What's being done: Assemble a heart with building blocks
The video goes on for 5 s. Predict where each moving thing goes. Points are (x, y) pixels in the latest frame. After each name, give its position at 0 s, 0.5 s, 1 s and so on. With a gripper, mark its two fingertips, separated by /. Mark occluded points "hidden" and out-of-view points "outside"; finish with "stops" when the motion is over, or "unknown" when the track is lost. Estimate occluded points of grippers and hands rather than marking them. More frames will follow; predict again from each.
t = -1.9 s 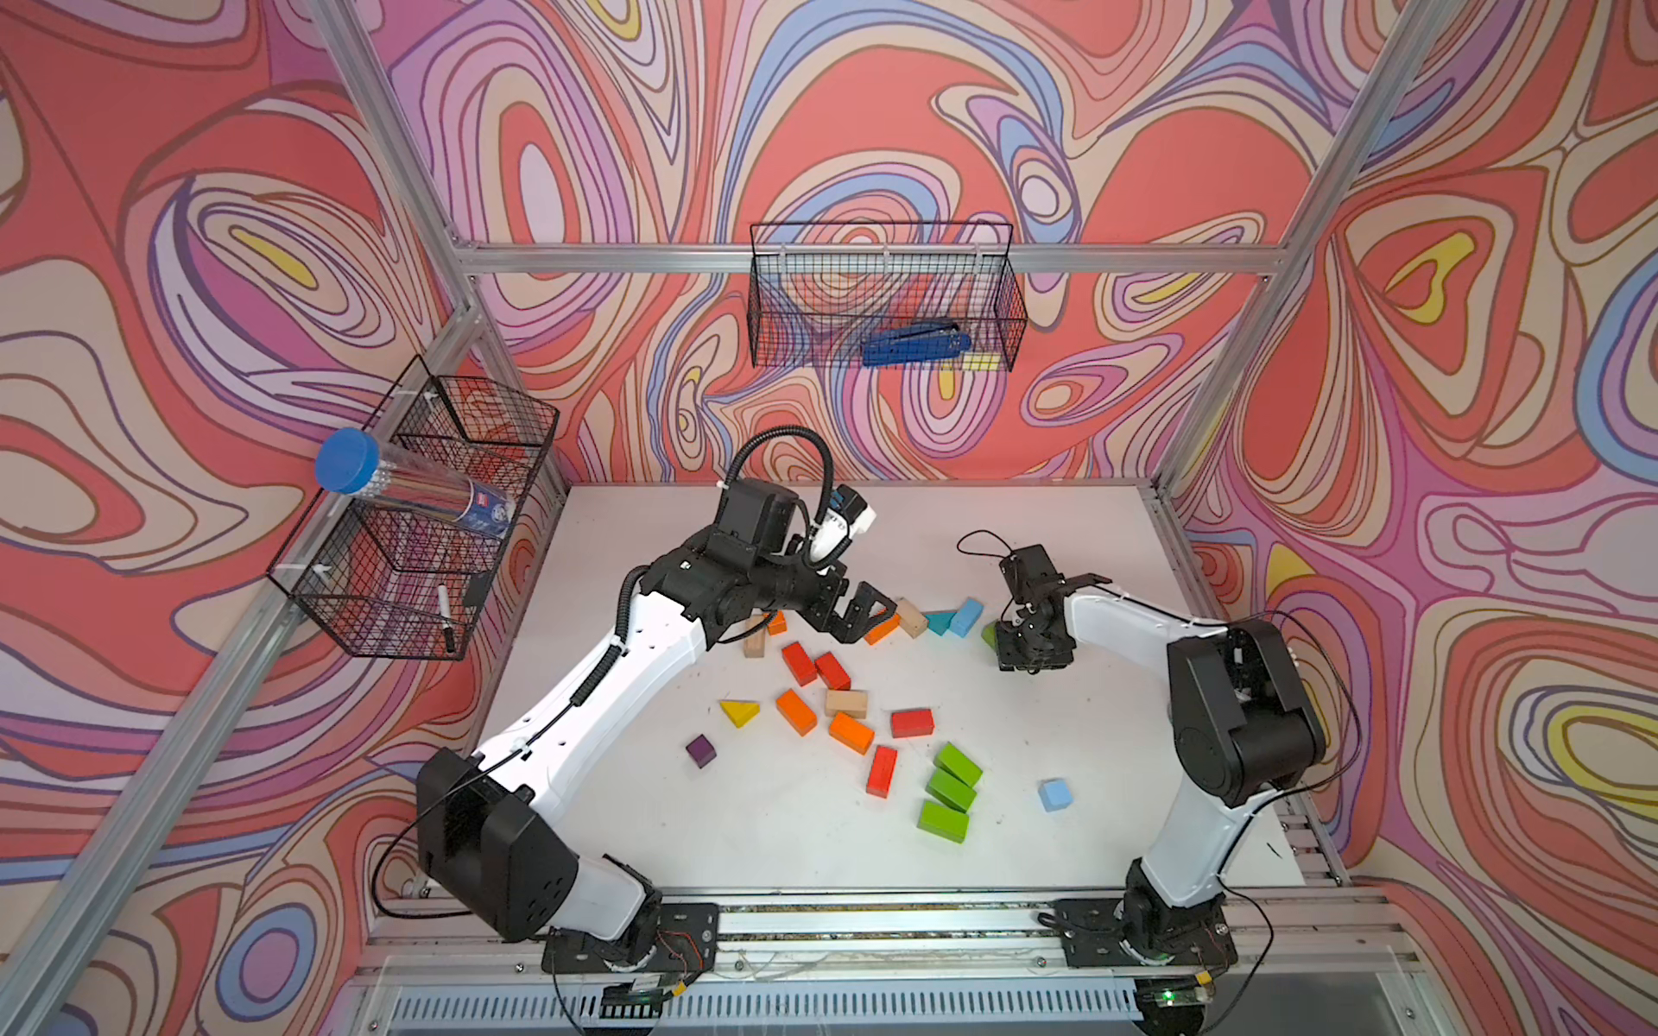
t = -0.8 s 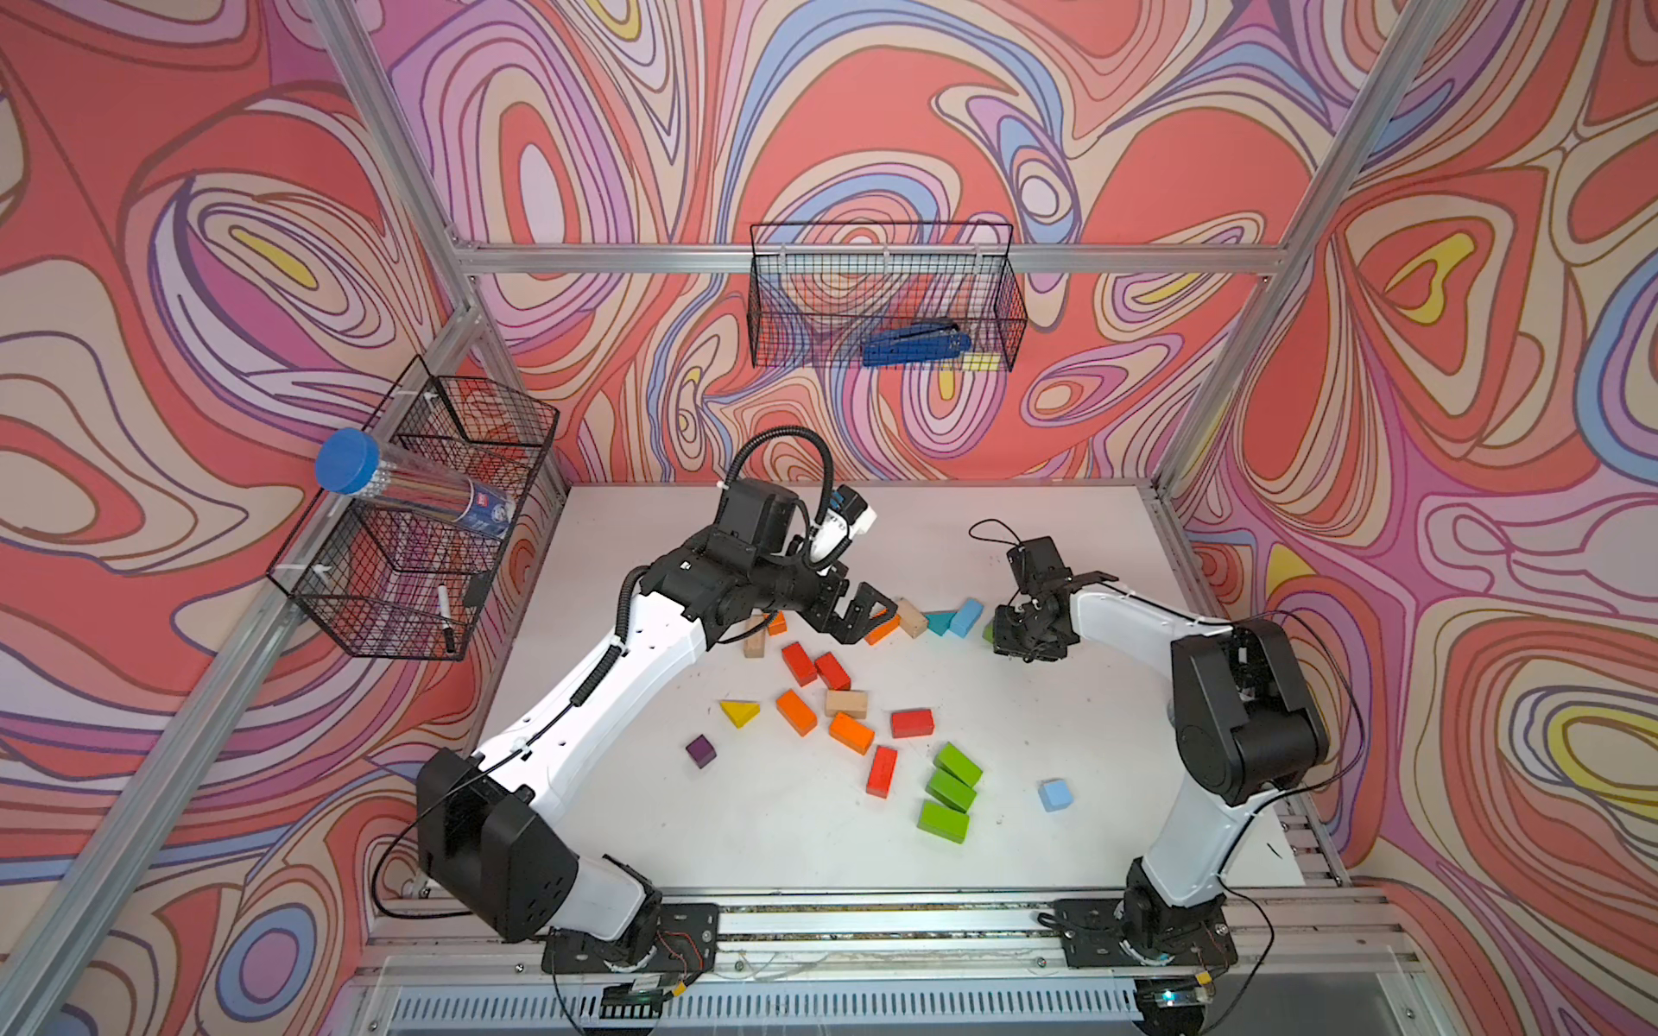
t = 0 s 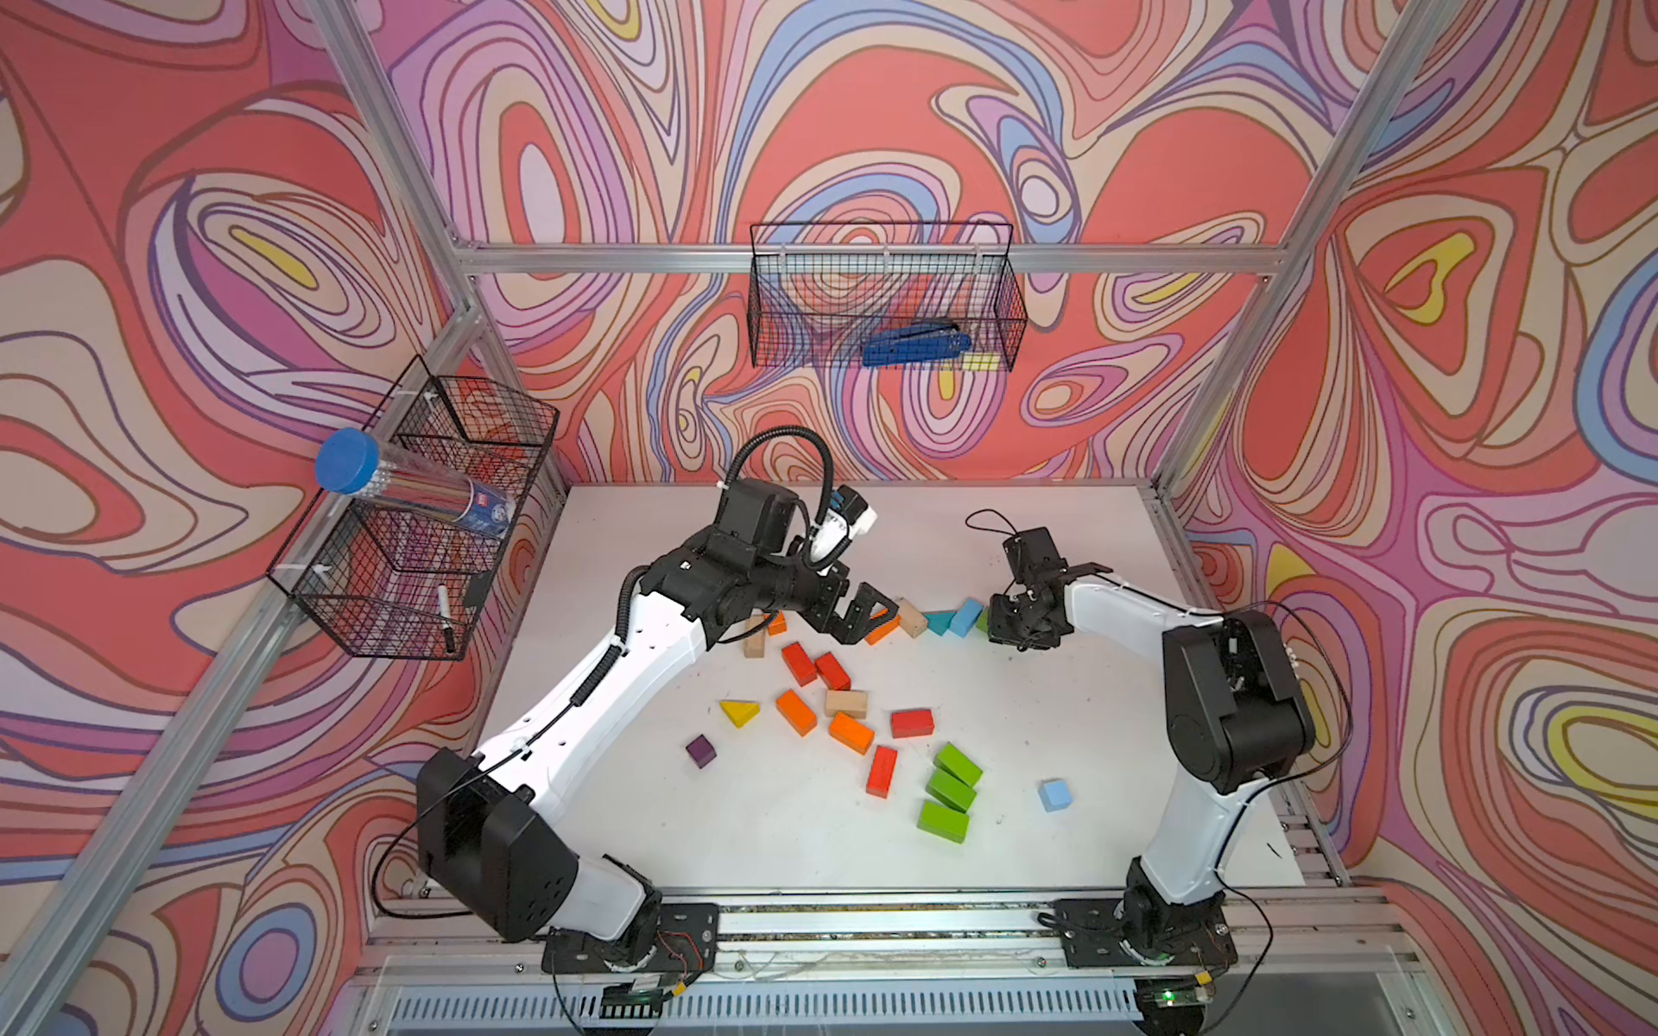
robot's left gripper: (850, 574)/(896, 611) (850, 574)/(896, 611) (831, 565)/(879, 597) (824, 562)/(874, 592) stops
robot's right gripper: (992, 632)/(1018, 637) (991, 635)/(1022, 640) (921, 687)/(967, 677) (906, 740)/(951, 718) (907, 726)/(941, 710) (904, 707)/(919, 699) (884, 684)/(899, 675) (888, 668)/(902, 658) stops

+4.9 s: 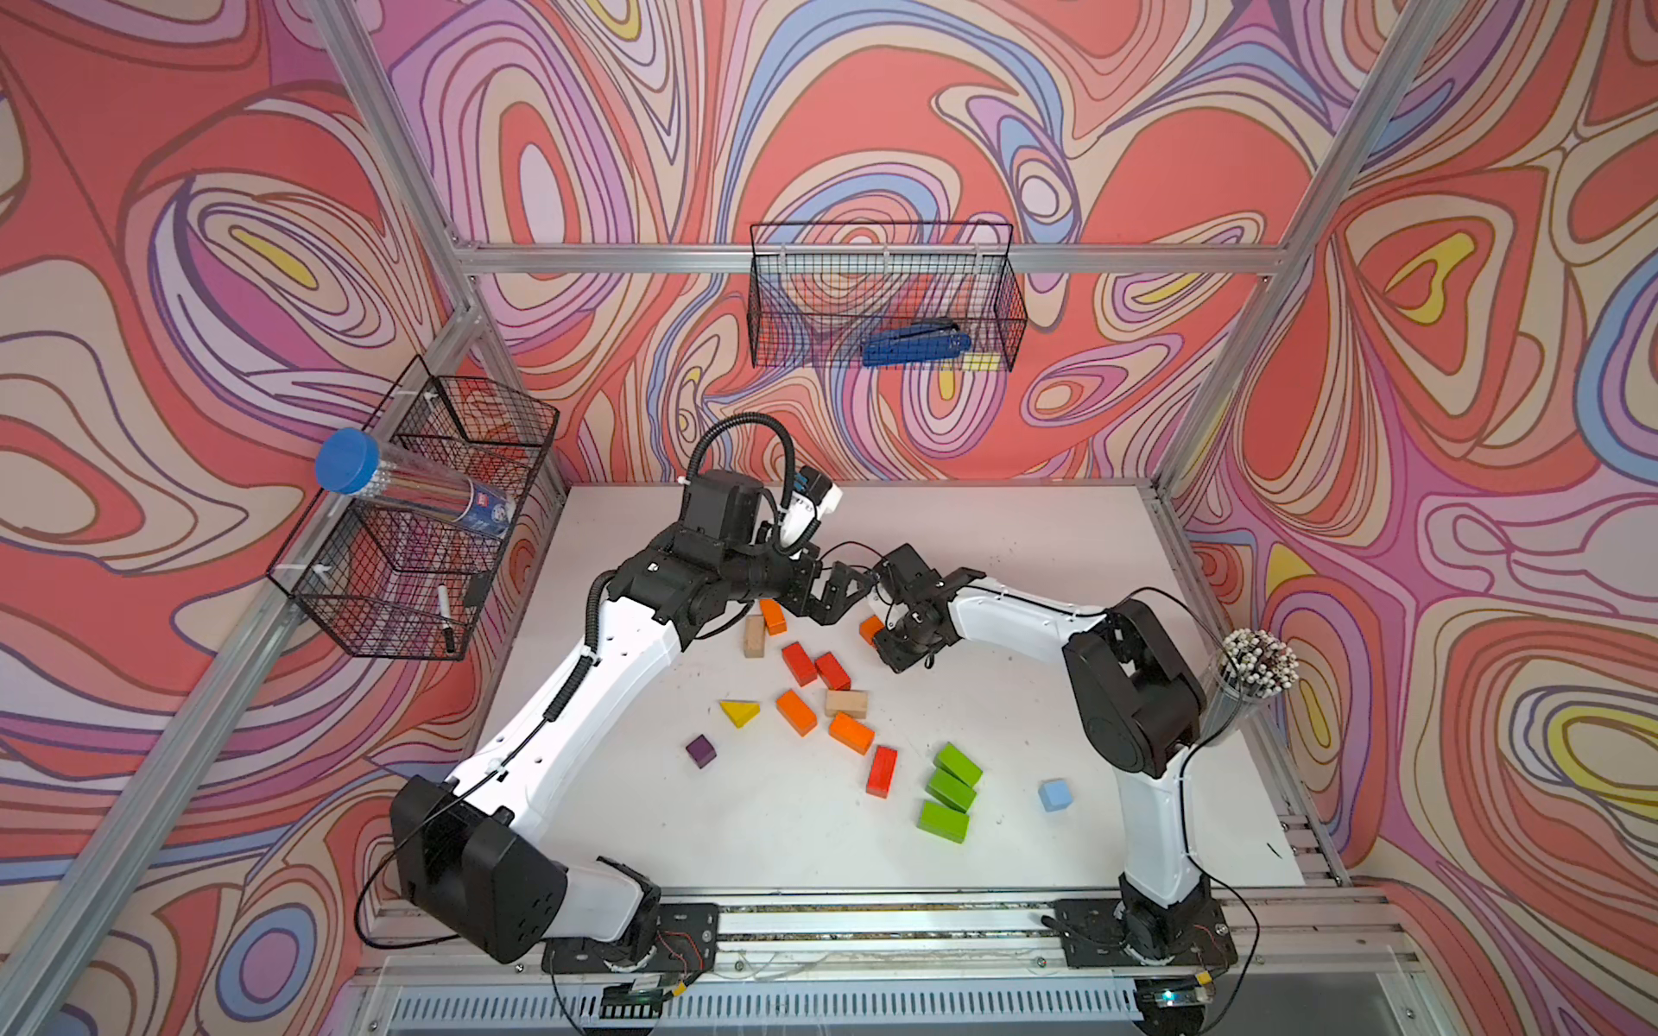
orange rectangular block: (775, 616) (775, 616) (775, 616) (775, 616) (775, 616) (780, 618) (790, 620) (840, 629) (937, 647) (965, 656) (974, 666)
robot's left gripper: (821, 554)/(871, 586) (809, 558)/(863, 583) (752, 609)/(813, 609) (751, 606)/(801, 604) (759, 608)/(793, 606) (766, 605)/(789, 604) (769, 608)/(787, 607) (844, 606)/(862, 612) (946, 632)/(963, 641) (973, 639)/(990, 650) (975, 653)/(991, 665)
robot's right gripper: (884, 659)/(901, 647) (894, 686)/(924, 668) (902, 682)/(947, 667) (916, 665)/(973, 651) (923, 676)/(981, 663) (933, 668)/(993, 656) (943, 663)/(1004, 651) (975, 668)/(1040, 661) (1025, 661)/(1097, 660) (1026, 679)/(1096, 671) (1027, 679)/(1097, 670)

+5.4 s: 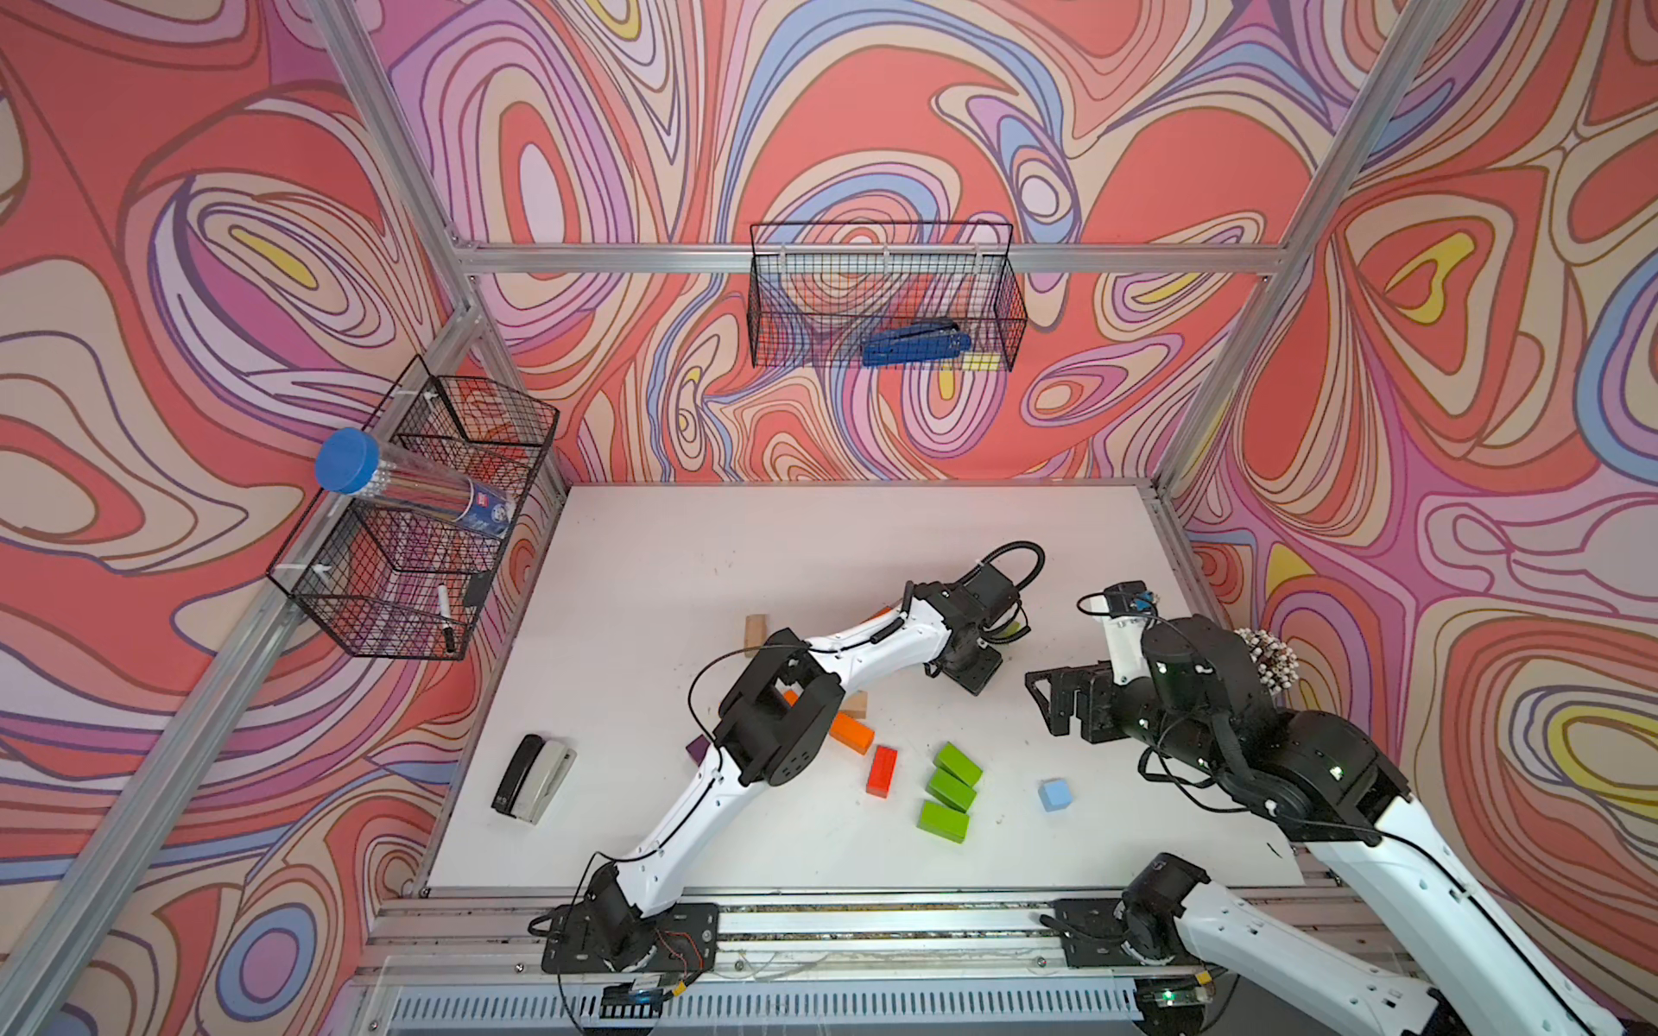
robot's left gripper: (955, 661)/(984, 681) (960, 663)/(982, 678) (971, 664)/(986, 676) (976, 653)/(992, 665) (979, 653)/(995, 664) (978, 651)/(1000, 668) (972, 649)/(1003, 671) (878, 555)/(935, 572) (822, 543)/(879, 565) (804, 539)/(863, 563) (801, 539)/(861, 563)
robot's right gripper: (1028, 679)/(1099, 669) (1026, 678)/(1096, 668) (1025, 678)/(1096, 669) (1027, 677)/(1097, 668) (1029, 676)/(1099, 668) (1029, 676)/(1099, 668) (1021, 674)/(1090, 663) (963, 675)/(1022, 661) (893, 728)/(943, 723) (871, 764)/(913, 761) (872, 763)/(898, 760)

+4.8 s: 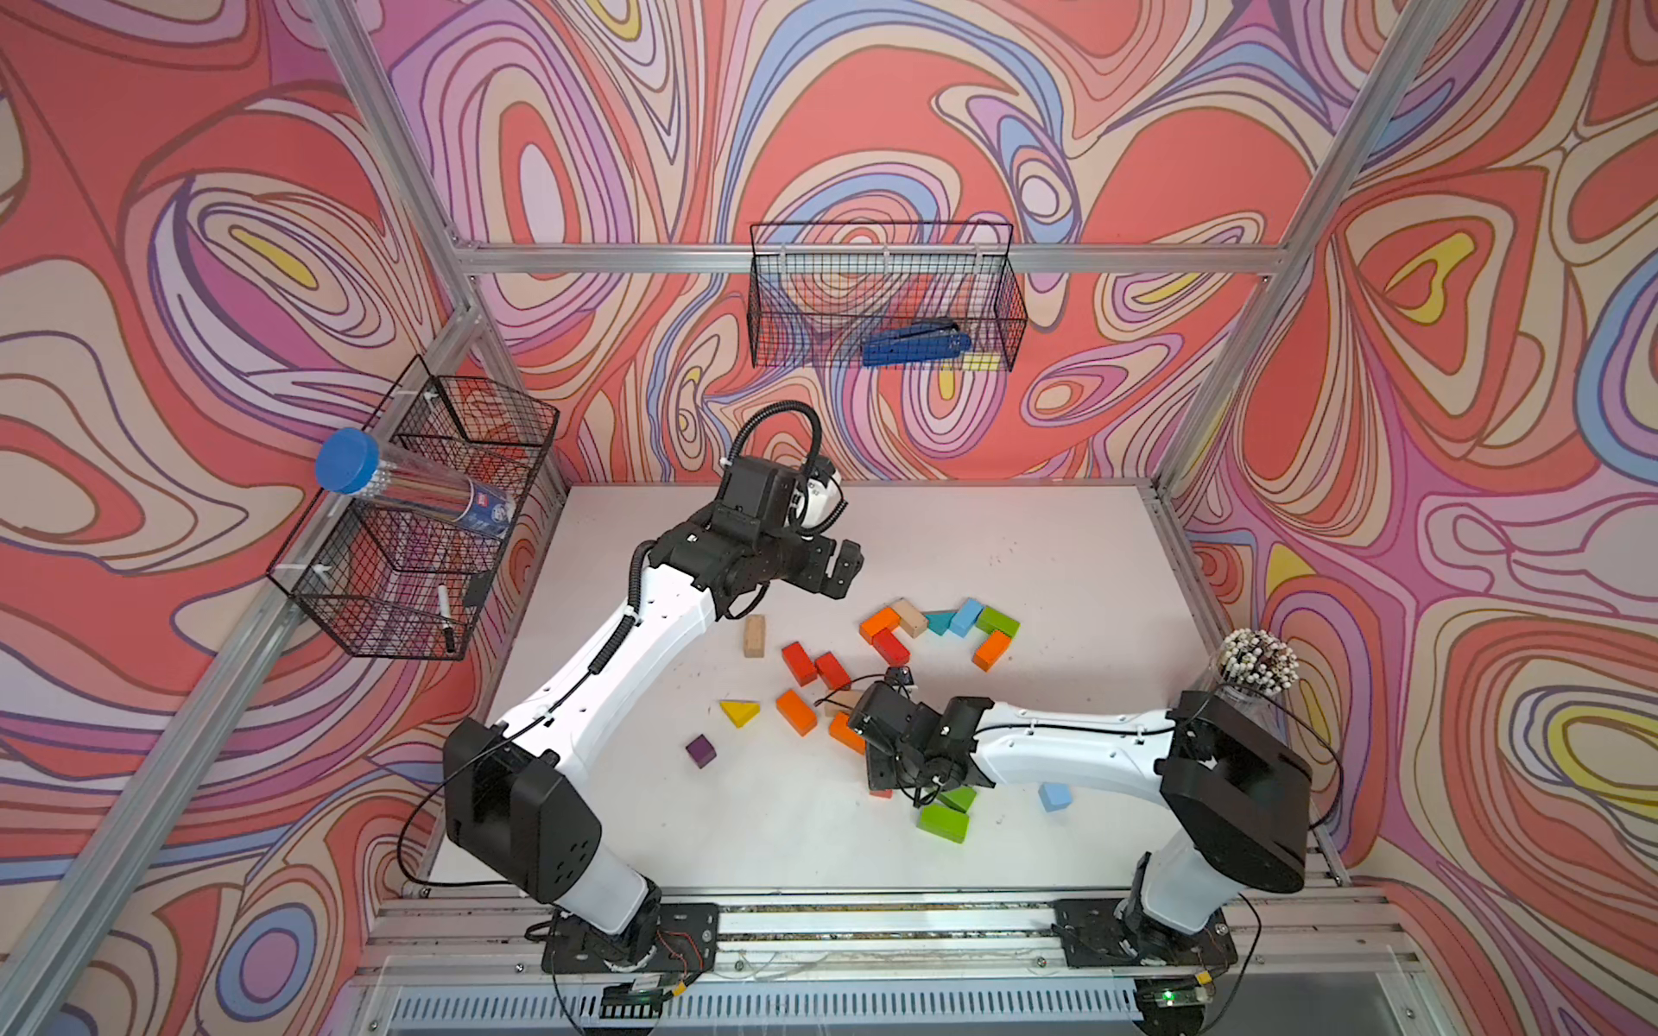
red rectangular block: (881, 769) (891, 759) (909, 732) (923, 693) (924, 688) (919, 683) stops
robot's right gripper: (870, 765)/(904, 762) (882, 757)/(902, 751) (896, 720)/(913, 712) (910, 686)/(925, 676) (910, 683)/(924, 673) (907, 679)/(921, 669) (905, 675)/(919, 665) (895, 683)/(927, 662) (934, 706)/(975, 695) (928, 746)/(964, 736) (949, 758)/(971, 753)

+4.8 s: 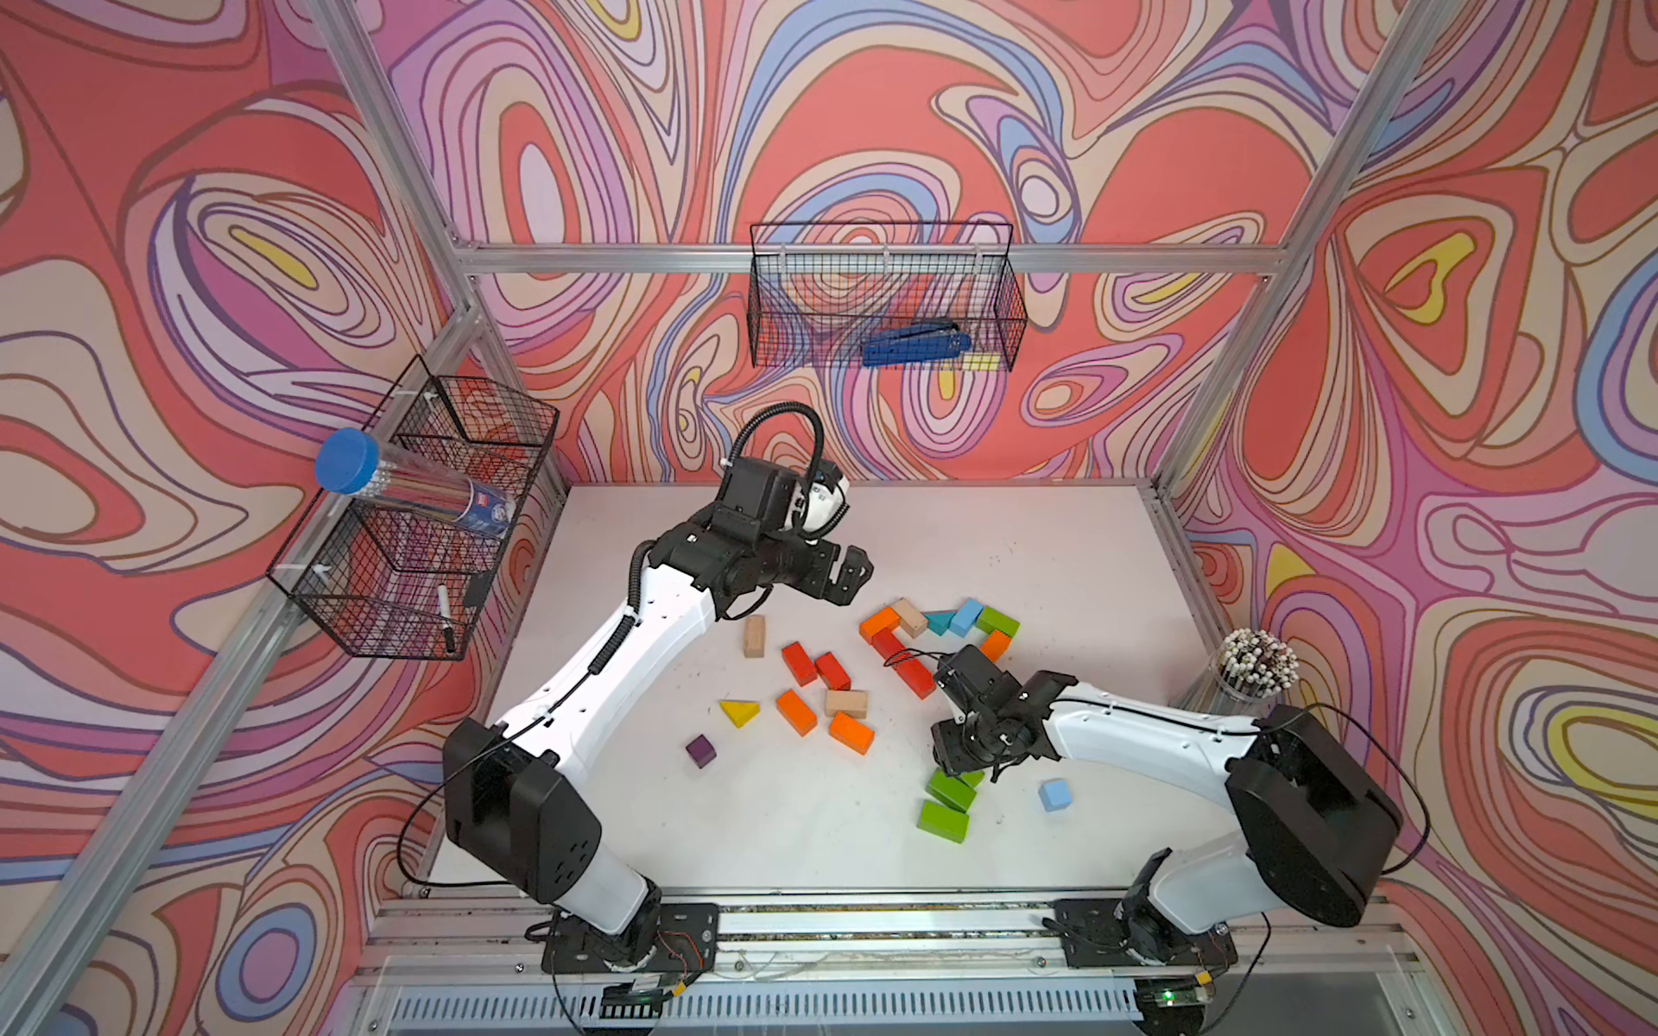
green rectangular block: (958, 764) (964, 746) (969, 712) (969, 712) (969, 712) (969, 712) (967, 711) (966, 707) (966, 701) (966, 694) (967, 682)
robot's left gripper: (814, 547)/(871, 572) (814, 548)/(872, 572) (814, 567)/(873, 589) (832, 668)/(890, 682) (885, 692)/(939, 699) (940, 690)/(987, 700) (945, 702)/(988, 714) (961, 702)/(979, 709) (963, 694)/(980, 704) (964, 685)/(979, 696) (961, 675)/(976, 687)
robot's right gripper: (937, 757)/(969, 749) (950, 733)/(972, 733) (951, 694)/(984, 701) (947, 676)/(1007, 676) (974, 696)/(1032, 674) (1008, 717)/(1067, 688) stops

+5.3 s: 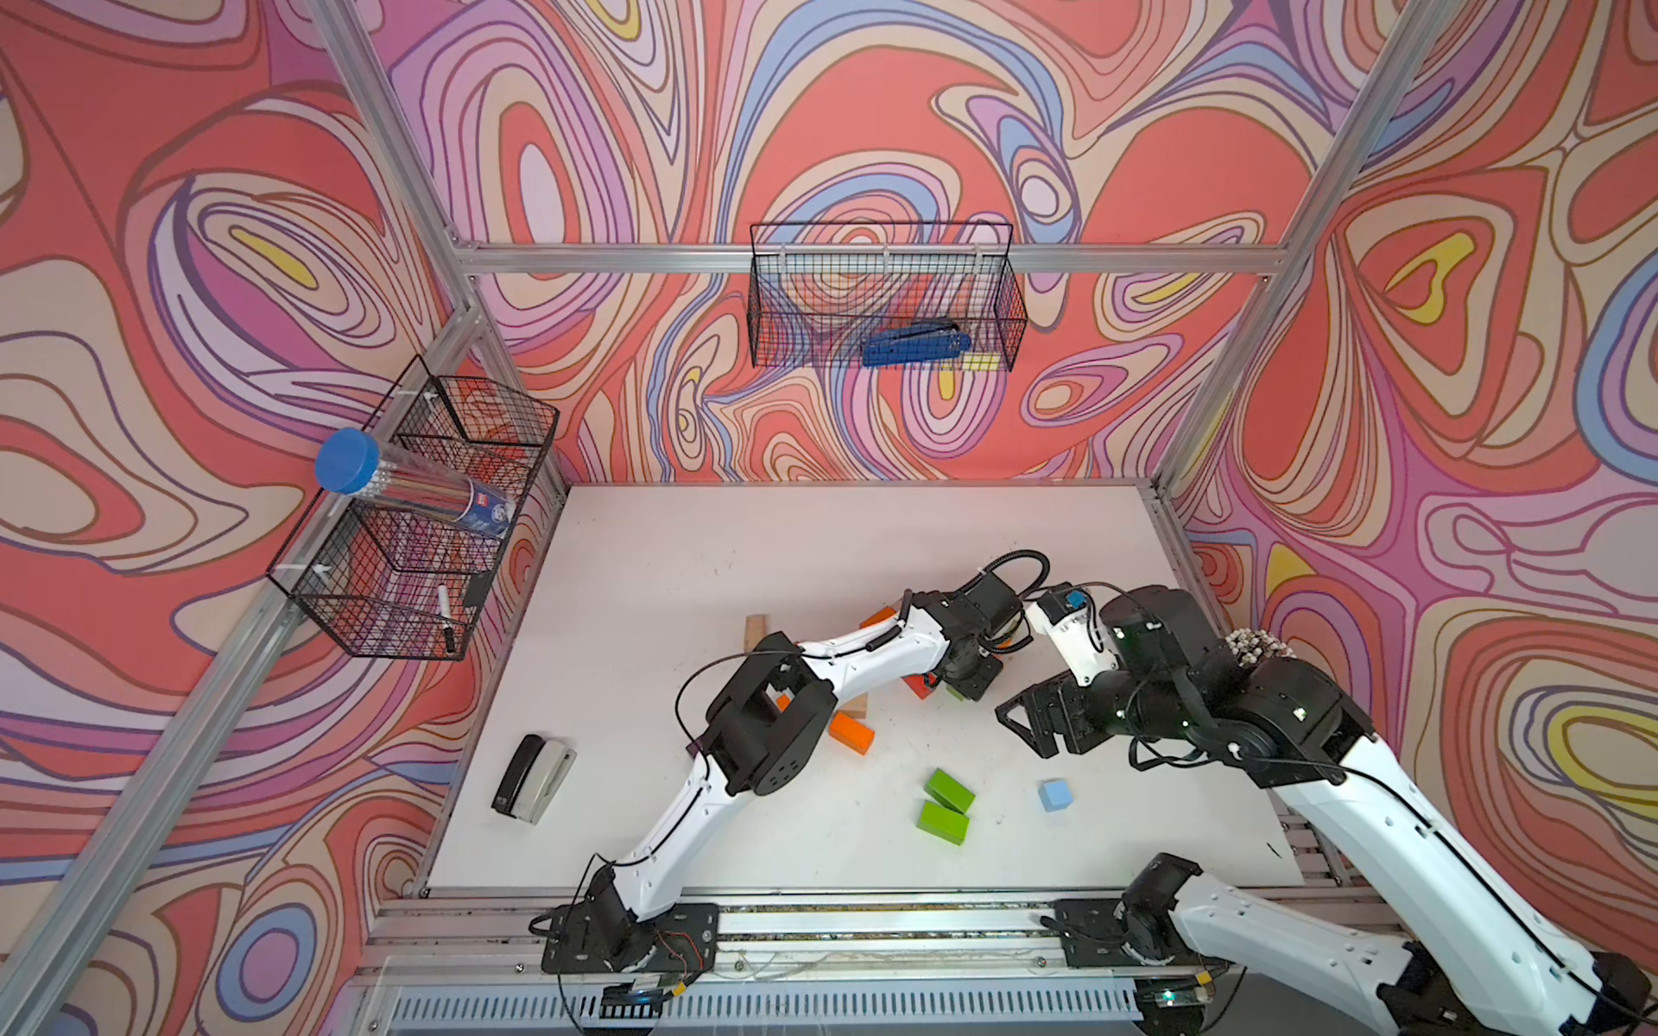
light blue cube: (1054, 793) (1054, 793) (1054, 793) (1054, 793) (1052, 794) (1041, 798) (1039, 798) hidden hidden hidden (940, 707)
robot's left gripper: (962, 672)/(977, 683) (958, 669)/(981, 685) (934, 643)/(987, 672) (890, 567)/(945, 592) (877, 584)/(931, 614) (875, 582)/(929, 613) (875, 583)/(929, 613) (867, 582)/(922, 610) (841, 574)/(898, 591) stops
robot's right gripper: (999, 714)/(1053, 687) (998, 713)/(1052, 687) (996, 696)/(1054, 694) (1025, 728)/(1089, 746) (1025, 762)/(1081, 783) (1015, 775)/(1054, 789) (1020, 781)/(1054, 791) (1011, 760)/(1033, 764) (948, 714)/(967, 709) (927, 705)/(946, 696) (927, 698)/(958, 686)

